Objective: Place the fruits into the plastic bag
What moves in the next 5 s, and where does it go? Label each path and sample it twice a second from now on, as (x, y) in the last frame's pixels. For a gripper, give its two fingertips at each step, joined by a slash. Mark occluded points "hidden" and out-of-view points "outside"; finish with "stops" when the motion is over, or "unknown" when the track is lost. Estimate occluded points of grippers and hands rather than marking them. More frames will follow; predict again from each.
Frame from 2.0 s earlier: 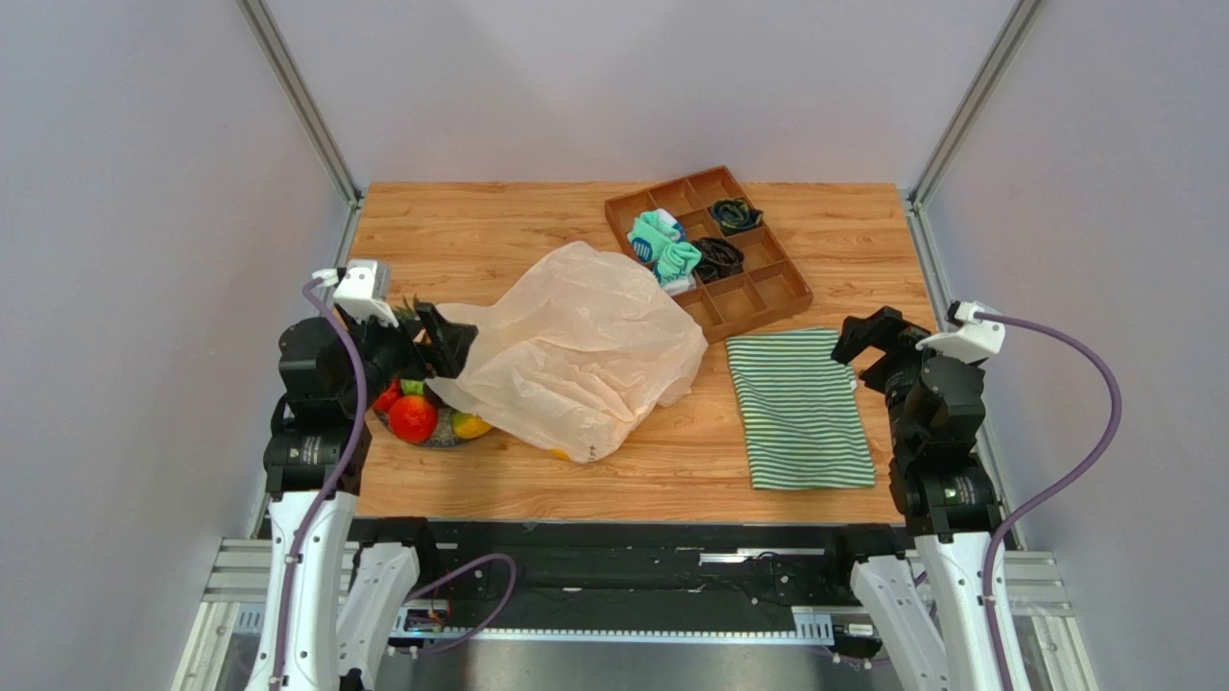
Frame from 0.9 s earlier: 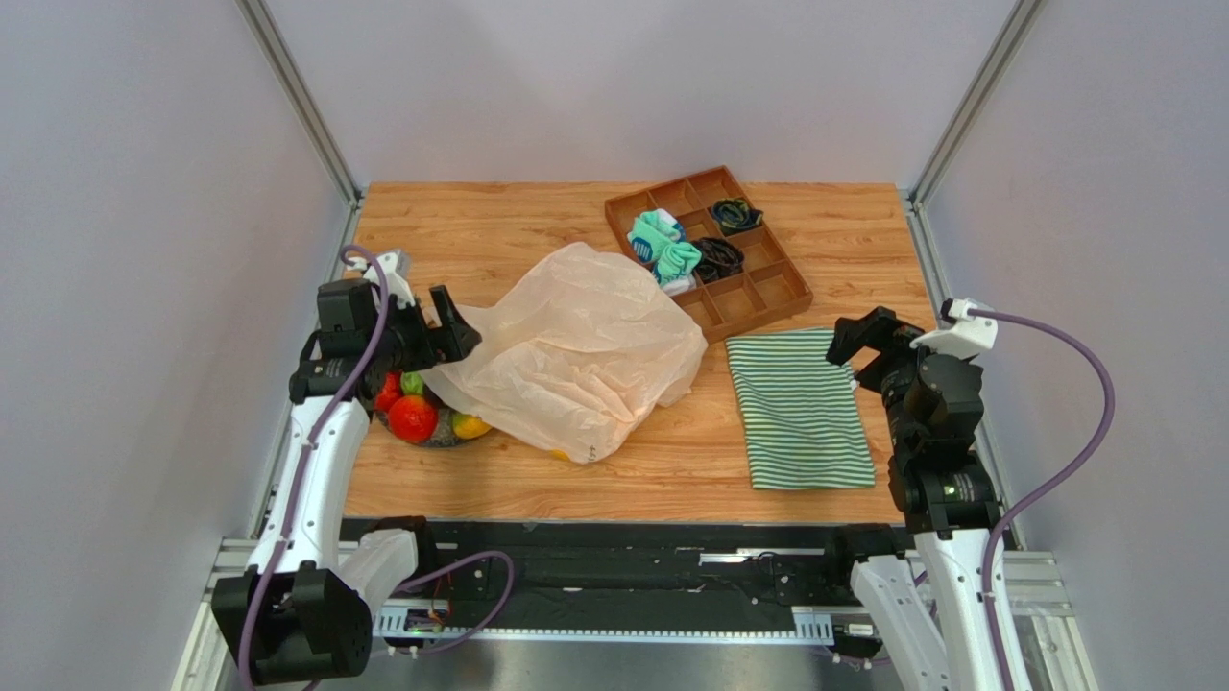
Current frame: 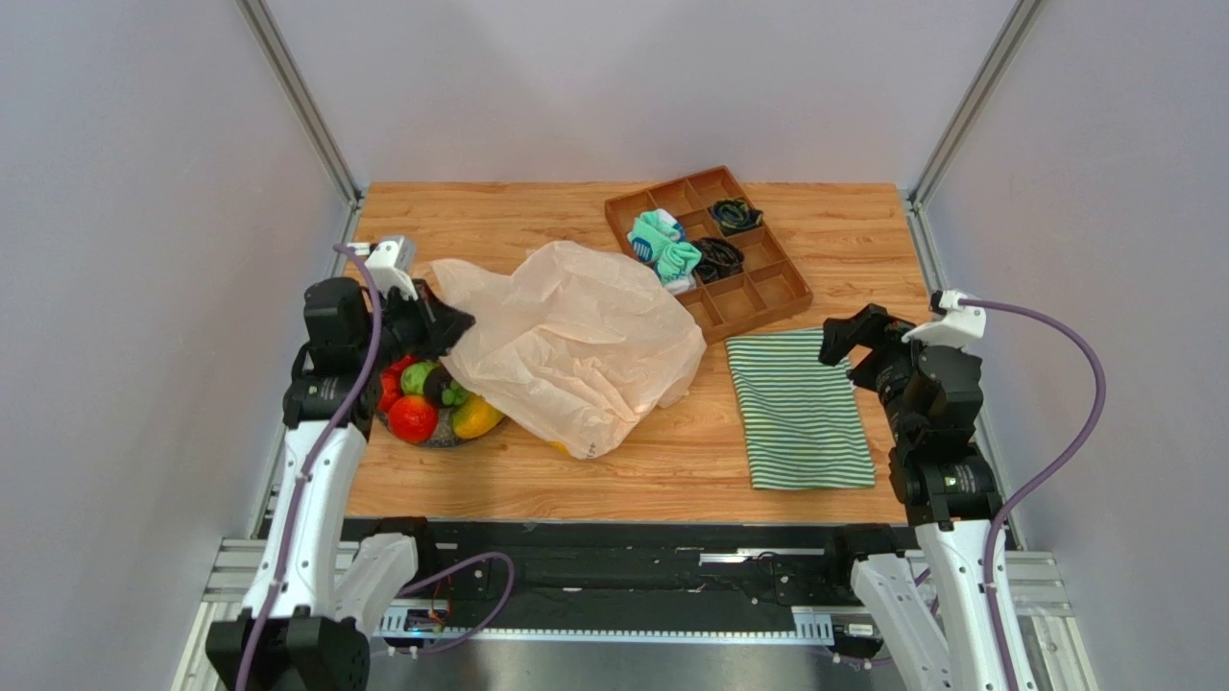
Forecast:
translucent peach plastic bag: (574, 345) (631, 361) (663, 373) (669, 378) (673, 388) (685, 404) (691, 407) (659, 366) (658, 392) (653, 394) (643, 386)
robot's left gripper: (474, 318)/(474, 318) (578, 368)/(578, 368) (636, 430)/(636, 430) (649, 445)/(650, 481) (554, 307)/(589, 364) (601, 398)/(634, 411) (662, 421)/(678, 425) (591, 358)/(591, 358) (546, 393)/(562, 399) (564, 370)/(599, 400) (513, 321)/(565, 344)
robot's right gripper: (829, 321)/(881, 339) (756, 315)/(789, 327) (683, 346)/(711, 354) (681, 361)/(681, 361) (713, 389)/(713, 389) (723, 416)/(723, 416) (724, 419)/(724, 419) (753, 397)/(753, 397) (769, 394)/(770, 394) (730, 402)/(730, 402) (723, 389)/(723, 388)

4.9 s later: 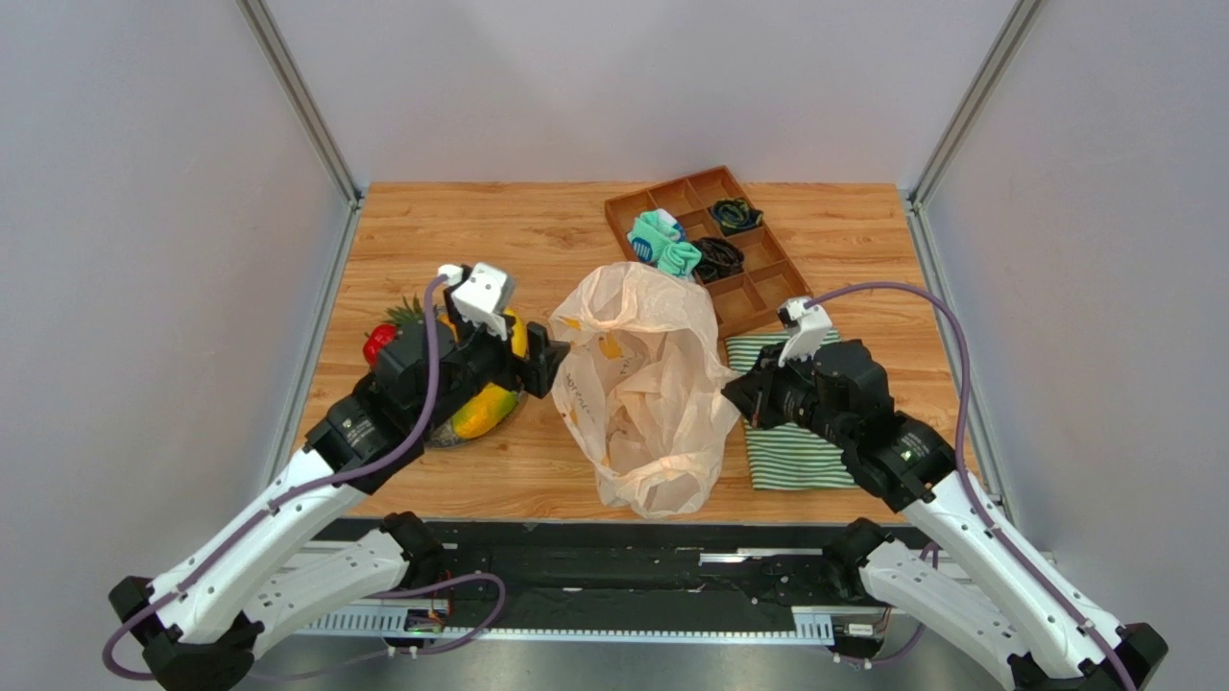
dark purple mangosteen: hidden (444, 388) (444, 388) (444, 388) (444, 388) (444, 388) (444, 388) (444, 388) (440, 373) (458, 348) (541, 332)
robot's left gripper: (518, 319)/(570, 344) (472, 314)/(521, 330) (411, 369)/(456, 352) (409, 387)/(453, 369) (416, 390)/(461, 371) (420, 389)/(464, 370) (424, 389)/(465, 372) (428, 386)/(462, 372) (422, 365)/(457, 354) (431, 340)/(468, 338) (520, 316)/(552, 330)
robot's right gripper: (723, 389)/(723, 389) (726, 384)/(726, 384) (725, 380)/(725, 380) (713, 381)/(714, 381) (706, 376)/(707, 376) (704, 377)/(705, 377) (704, 376)/(705, 376) (705, 376)/(705, 376) (715, 369)/(715, 369) stops

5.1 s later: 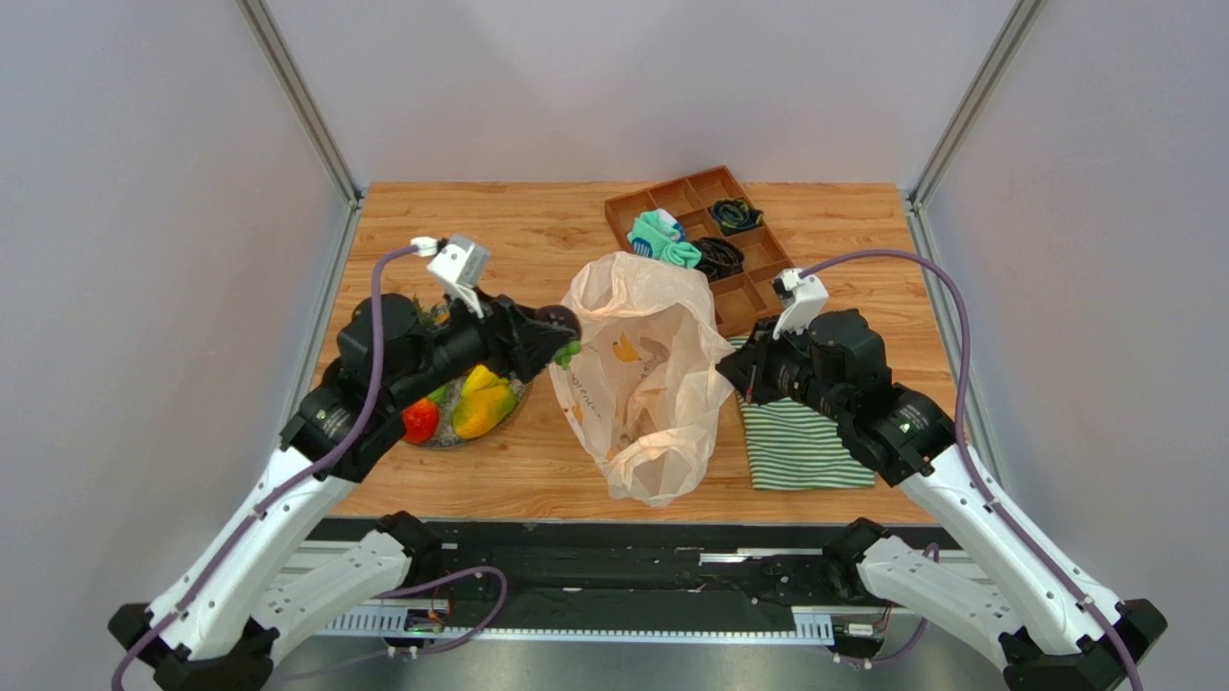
dark purple mangosteen: (557, 330) (646, 368) (642, 389) (630, 430) hidden (626, 422) stops
robot's left gripper: (542, 313)/(573, 331) (640, 348)/(672, 368) (629, 369)/(669, 387) (629, 365)/(674, 384) (637, 348)/(667, 389) (515, 316)/(558, 334) (460, 384)/(511, 380) (456, 402)/(507, 398) (455, 404)/(506, 401) (461, 408)/(512, 405) (469, 412)/(508, 410)

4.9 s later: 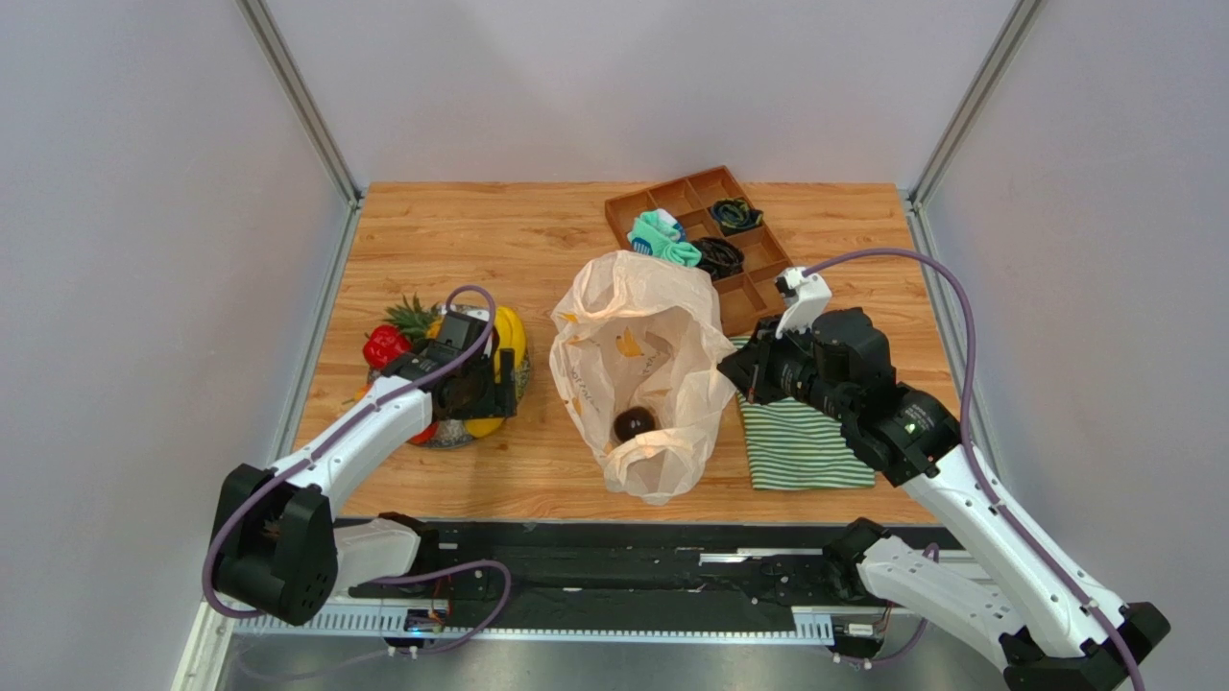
yellow-green mango: (492, 407) (494, 405) (515, 387) (537, 338) (607, 344) (648, 365) (634, 408) (625, 431) stops
robot's left gripper: (465, 412)/(510, 409) (471, 412)/(511, 410) (507, 411)/(544, 416) (499, 356)/(536, 365) (611, 350)/(641, 374) (623, 365)/(656, 384) (624, 372)/(666, 391) (627, 371)/(668, 391) (599, 328)/(635, 361) (456, 329)/(507, 328) (445, 359)/(496, 350)

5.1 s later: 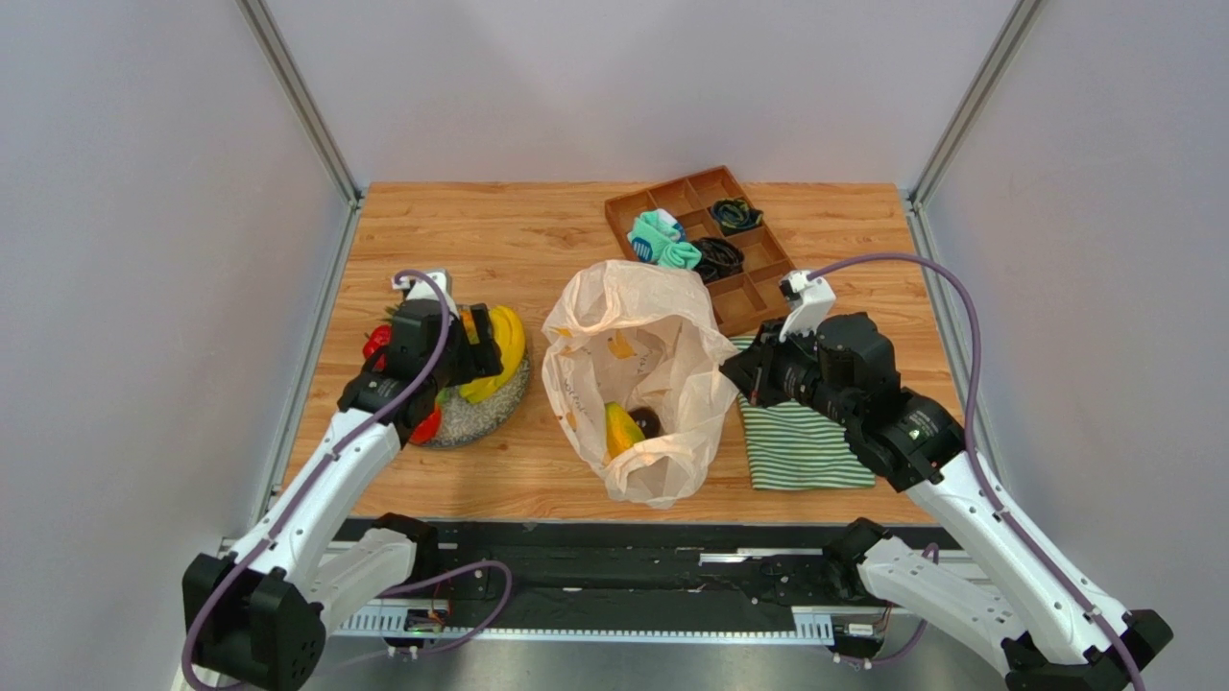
yellow banana bunch: (495, 355) (495, 355) (495, 355) (499, 353) (502, 349) (506, 347) (511, 346) (520, 336) (529, 307) (554, 298) (630, 384)
round red tomato: (417, 420) (417, 420) (417, 420) (420, 423) (429, 428) (432, 456) (426, 515) stops
red bell pepper: (390, 349) (390, 349) (390, 349) (390, 354) (390, 366) (392, 377) (392, 378) (392, 378) (392, 378) hidden (394, 380)
robot's left gripper: (448, 359)/(497, 350) (457, 369)/(502, 360) (462, 371)/(504, 363) (470, 381)/(508, 374) (487, 384)/(512, 380) (505, 382)/(516, 381) (508, 381)/(518, 380) (520, 371)/(529, 372) (520, 340)/(528, 343) (557, 363)/(561, 370) (599, 433)/(601, 439)

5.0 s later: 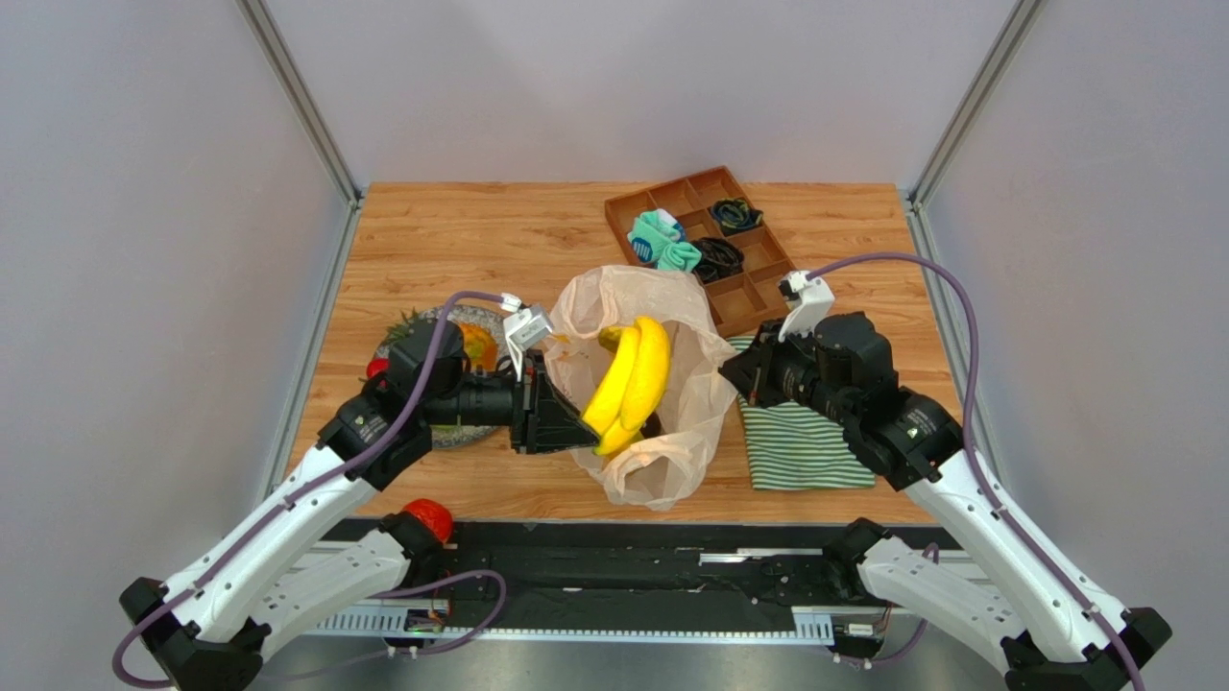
translucent peach plastic bag: (638, 380) (643, 383) (644, 384) (640, 384) (632, 385) (640, 386) (658, 389) (667, 398) (668, 403) (664, 405) (659, 407)
yellow-green mango: (624, 432) (625, 437) (625, 446) (626, 451) (627, 451) (639, 441) (647, 437) (657, 447) (661, 457) (666, 467) (668, 474)
yellow banana bunch: (630, 384) (639, 383) (646, 390) (644, 386) (640, 384) (644, 384) (662, 387) (674, 396) stops
robot's left gripper: (598, 432)/(601, 438) (610, 431)/(614, 435) (620, 412)/(634, 418) (603, 404)/(633, 421) (499, 392)/(542, 403) (428, 464)/(486, 455) (417, 487)/(475, 466) (410, 492)/(461, 464) (409, 426)/(461, 395) (434, 359)/(483, 333) (400, 322)/(440, 288)
robot's right gripper: (721, 367)/(721, 367) (723, 368)/(723, 368) (724, 368)/(724, 368) (722, 368)/(722, 368) (724, 367)/(724, 367) (748, 349)/(749, 349) (762, 348)/(763, 348) (762, 351)/(762, 351) (759, 354)/(760, 354) (754, 355)/(754, 355) (744, 355)/(745, 355)

